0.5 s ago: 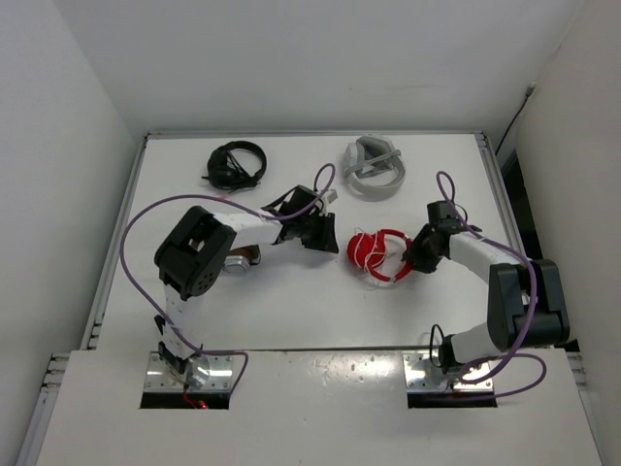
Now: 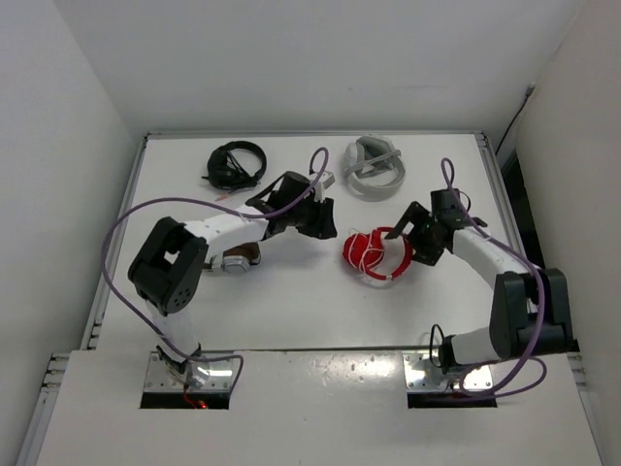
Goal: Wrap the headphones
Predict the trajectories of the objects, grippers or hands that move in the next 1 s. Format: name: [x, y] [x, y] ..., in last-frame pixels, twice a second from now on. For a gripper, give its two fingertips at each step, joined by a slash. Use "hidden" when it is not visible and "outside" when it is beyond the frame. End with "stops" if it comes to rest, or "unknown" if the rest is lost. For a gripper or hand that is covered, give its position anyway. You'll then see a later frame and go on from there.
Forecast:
robot's left gripper: [325, 230]/[336, 234] [289, 192]/[317, 208] [205, 211]/[238, 224]
robot's right gripper: [388, 238]/[412, 257] [395, 204]/[425, 212] [470, 257]/[504, 258]

